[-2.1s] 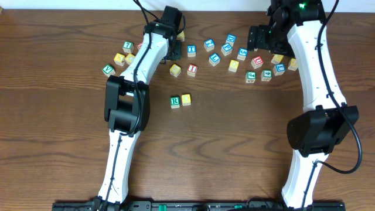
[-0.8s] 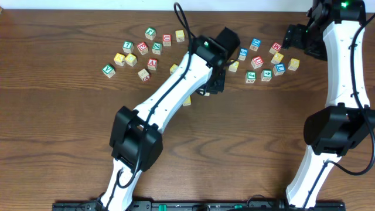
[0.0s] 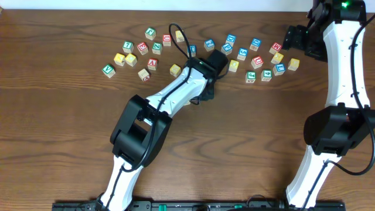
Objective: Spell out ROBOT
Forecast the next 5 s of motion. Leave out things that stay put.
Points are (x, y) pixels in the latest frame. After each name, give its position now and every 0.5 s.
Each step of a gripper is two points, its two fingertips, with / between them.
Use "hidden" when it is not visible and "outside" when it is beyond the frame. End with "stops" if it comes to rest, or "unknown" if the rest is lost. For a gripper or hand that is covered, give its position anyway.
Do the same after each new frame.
robot's left gripper: (196, 89)/(202, 89) (195, 91)/(204, 91) (193, 92)/(204, 92) (175, 54)/(188, 52) (108, 57)/(122, 52) (80, 61)/(98, 53) (78, 63)/(102, 52) stops
robot's right gripper: (286, 48)/(314, 56) (286, 49)/(314, 57) (286, 49)/(314, 58) (281, 47)/(308, 56) (239, 38)/(265, 42) (224, 47)/(247, 51) (224, 55)/(243, 58) (224, 58)/(240, 61) (226, 63)/(238, 66) (228, 65)/(237, 67) (230, 65)/(237, 66)

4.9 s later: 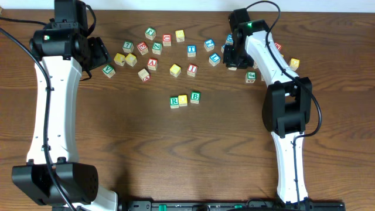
yellow O block: (233, 64) (232, 73) (207, 93) (205, 95) stops
robot's right gripper: (230, 65)/(236, 66) (228, 76)/(233, 76) (205, 96)/(210, 95) (201, 101)/(209, 100) (200, 97)/(209, 95) (200, 72)/(211, 70) (227, 56)/(240, 56) (234, 44)/(248, 45) (229, 43)/(245, 44) (229, 43)/(245, 45) (231, 45)/(248, 47)

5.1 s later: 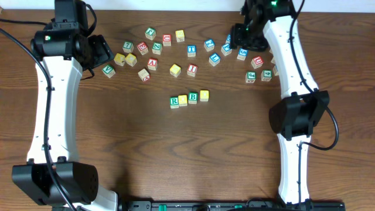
robot's right gripper: (232, 46)/(250, 49) (257, 48)/(275, 53) (252, 45)/(271, 49) (235, 31)/(252, 35) (179, 29)/(199, 28) (180, 40)/(199, 39) (181, 43)/(199, 41) (184, 47)/(198, 46) (186, 47)/(197, 47) (186, 51)/(197, 50) (189, 51)/(194, 50)

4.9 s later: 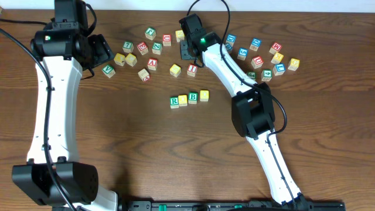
blue T block: hidden (223, 51) (225, 66) (225, 86) (220, 94) (218, 99) stops
robot's right gripper: (189, 50)/(194, 50) (197, 43)/(202, 43) (221, 67)/(227, 67) (219, 89)/(225, 89) (216, 97)/(222, 96) (213, 96)/(222, 96) (211, 94)/(219, 94) (211, 87)/(219, 87) (213, 77)/(222, 76) (238, 78)/(251, 77) (226, 104)/(233, 104)

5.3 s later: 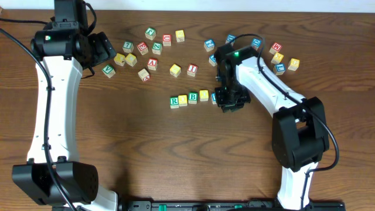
blue T block: (216, 98) hidden hidden (215, 96) (215, 96) (213, 95) (208, 96) (206, 96) (206, 96) hidden hidden
robot's left gripper: (79, 60)/(108, 46) (79, 60)/(108, 46) (79, 60)/(108, 46) (79, 60)/(108, 46) (79, 60)/(108, 46) (79, 60)/(108, 46) (80, 60)/(109, 46) (97, 54)/(101, 52) (65, 53)/(69, 51) (59, 59)/(65, 55) (61, 61)/(67, 57)
robot's right gripper: (224, 111)/(229, 110) (219, 110)/(224, 109) (215, 104)/(221, 103) (215, 107)/(221, 107) (228, 99)/(234, 99) (221, 95)/(227, 95) (211, 95)/(217, 94) (214, 88)/(222, 88) (175, 79)/(180, 77) (151, 102)/(157, 99) (156, 105)/(162, 102)

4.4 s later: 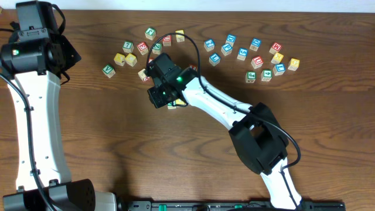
green R block: (172, 103) (174, 104) (177, 103) (184, 102) (190, 99) (194, 97) stops
yellow O block: (180, 101) hidden hidden (196, 98) (198, 97) (202, 95) stops
robot's left gripper: (59, 58)/(64, 55) (61, 61)/(67, 57) (61, 61)/(67, 57) (61, 61)/(67, 57) (61, 61)/(67, 57) (61, 61)/(67, 57) (66, 62)/(72, 58) (105, 63)/(111, 60) (113, 60)/(118, 58) stops
robot's right gripper: (152, 100)/(158, 97) (155, 105)/(160, 102) (160, 106)/(166, 103) (171, 102)/(176, 100) (177, 97)/(183, 96) (179, 93)/(185, 92) (192, 72)/(199, 72) (201, 78)/(201, 78) (201, 86)/(201, 86) stops

